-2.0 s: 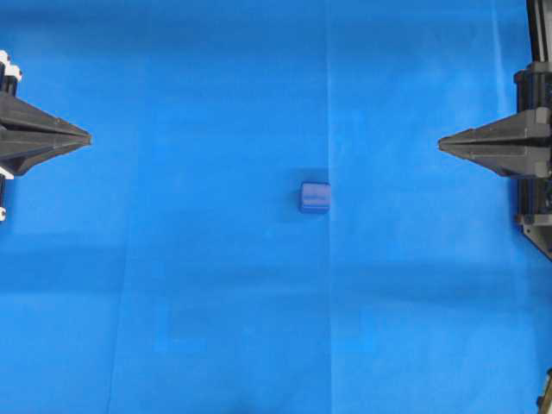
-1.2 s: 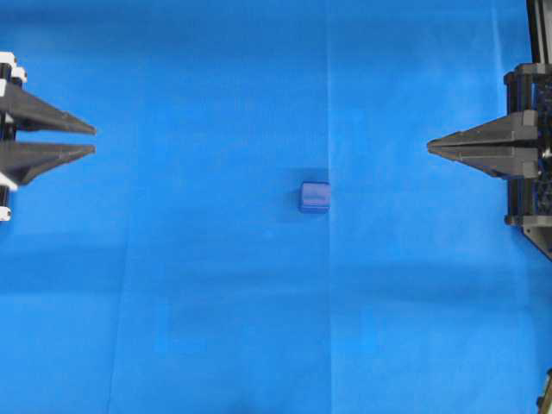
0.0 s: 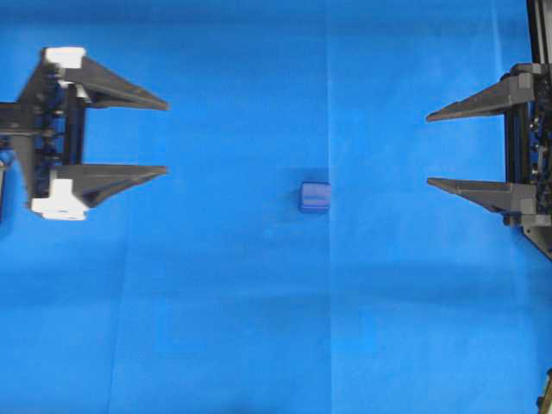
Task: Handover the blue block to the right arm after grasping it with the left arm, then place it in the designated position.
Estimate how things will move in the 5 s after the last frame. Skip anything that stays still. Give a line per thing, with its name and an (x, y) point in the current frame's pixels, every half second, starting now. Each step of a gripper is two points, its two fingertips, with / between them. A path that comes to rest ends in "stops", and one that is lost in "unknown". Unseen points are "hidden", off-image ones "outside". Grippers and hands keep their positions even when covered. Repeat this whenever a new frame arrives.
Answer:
robot's left gripper: (163, 97)/(157, 176) (276, 94)/(275, 175) (329, 91)/(331, 171) (336, 129)/(337, 202) (331, 143)/(331, 213) (329, 145)/(329, 215) (329, 144)/(329, 215) (329, 144)/(329, 215) (319, 167)/(320, 229) (319, 176)/(322, 232) (319, 185)/(322, 238)
robot's right gripper: (438, 190)/(432, 109) (437, 190)/(431, 109) (437, 190)/(431, 110) (435, 191)/(428, 111) (432, 192)/(426, 112) (431, 192)/(425, 113) (431, 192)/(425, 113) (431, 192)/(425, 113) (427, 194)/(421, 115) (422, 195)/(416, 117) (420, 196)/(414, 118)

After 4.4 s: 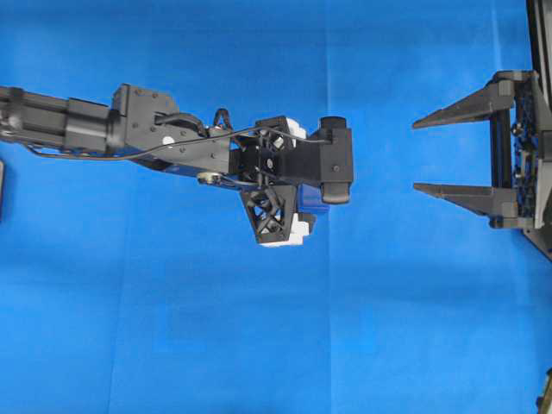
blue block: (315, 198) (315, 198) (315, 198) (314, 198) (312, 196) (311, 188) (312, 171) (313, 159) (313, 159) (304, 154) (264, 147)
robot's left gripper: (318, 174)/(321, 231) (318, 184)/(321, 237) (320, 185)/(322, 237) (319, 197)/(320, 226) (316, 197)/(317, 225) (314, 186)/(315, 217) (320, 158)/(320, 195) (322, 146)/(323, 185) (322, 147)/(322, 186) (319, 146)/(320, 185) (276, 133)/(275, 175)

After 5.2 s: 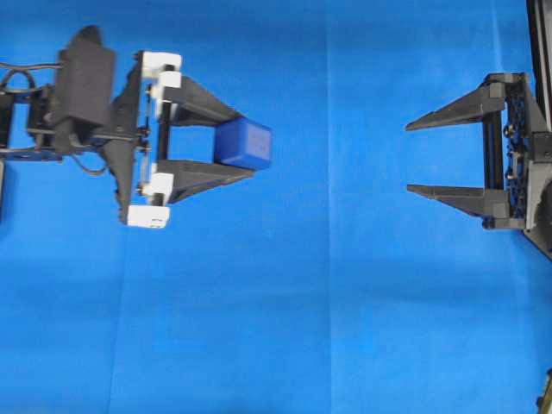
blue block: (243, 143) (235, 143) (229, 143) (229, 144) (229, 145) (229, 146) (229, 146) (229, 146) (228, 146) (228, 147) (226, 151)
robot's left gripper: (254, 128)/(252, 171) (240, 128)/(238, 170) (239, 127)/(237, 170) (239, 129)/(237, 171) (239, 130)/(237, 172) (239, 130)/(237, 173) (239, 131)/(237, 173) (239, 130)/(237, 173) (239, 131)/(237, 173) (239, 131)/(236, 174) (237, 135)/(233, 177)
robot's right gripper: (416, 196)/(410, 119) (416, 196)/(411, 119) (415, 197)/(410, 116) (414, 189)/(414, 109) (413, 185)/(419, 123) (413, 187)/(421, 133) (412, 188)/(420, 135) (412, 189)/(420, 135) (412, 192)/(420, 138) (364, 200)/(360, 149) (280, 198)/(264, 154)

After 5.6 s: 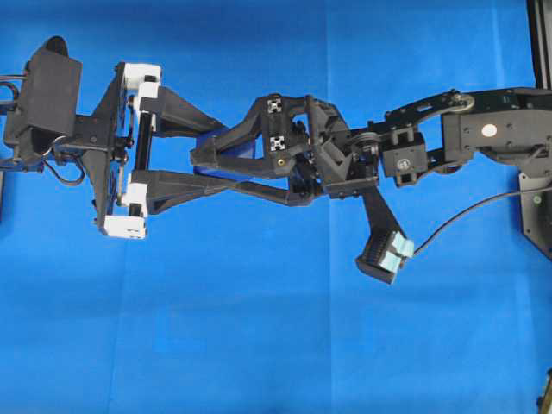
blue block: (225, 154) (225, 153) (226, 151) (235, 149) (285, 148) (330, 147) (341, 151) (344, 157) (346, 155) stops
robot's left gripper: (235, 139)/(231, 182) (234, 139)/(231, 182) (234, 141)/(231, 184) (235, 126)/(228, 205) (232, 124)/(224, 205) stops
robot's right gripper: (220, 197)/(194, 160) (218, 178)/(203, 157) (220, 175)/(205, 153) (222, 171)/(207, 148) (246, 172)/(233, 149) (324, 171)/(318, 148) (330, 177)/(322, 148) (332, 186)/(326, 138) (334, 184)/(330, 136) stops

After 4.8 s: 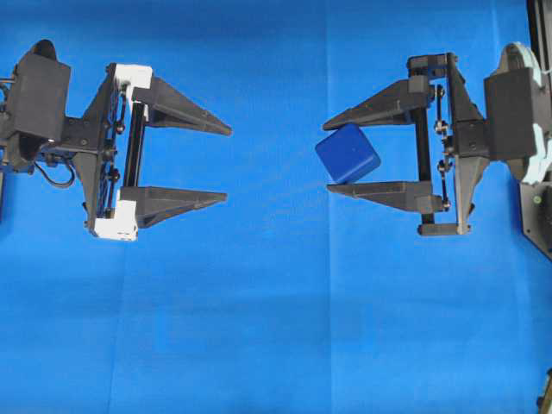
blue block: (348, 154) (348, 154) (356, 161) (368, 170) (371, 172) (369, 172) (346, 182) (320, 194) (309, 189) (304, 191) (308, 200)
robot's right gripper: (334, 183)/(331, 136) (334, 183)/(331, 136) (336, 188)/(333, 142) (350, 196)/(353, 154) (353, 196)/(356, 155) (352, 197)/(355, 156) (328, 213)/(330, 175) (306, 219)/(306, 187) (296, 210)/(297, 182) (291, 214)/(293, 185) (288, 225)/(291, 177)

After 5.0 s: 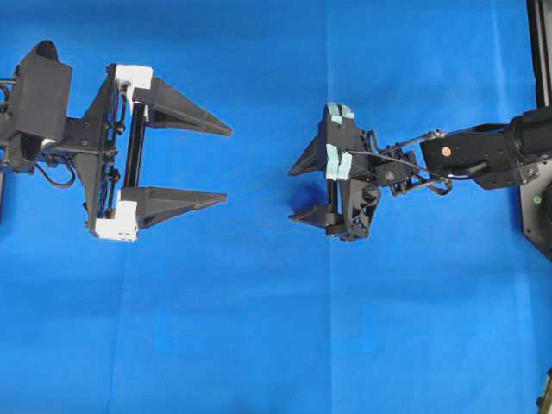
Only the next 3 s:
robot's right gripper: (288, 225)/(291, 177) (286, 222)/(289, 179) (292, 204)/(299, 154) (316, 180)/(324, 123) (361, 154)/(364, 87) (357, 157)/(360, 90) (359, 169)/(357, 100)

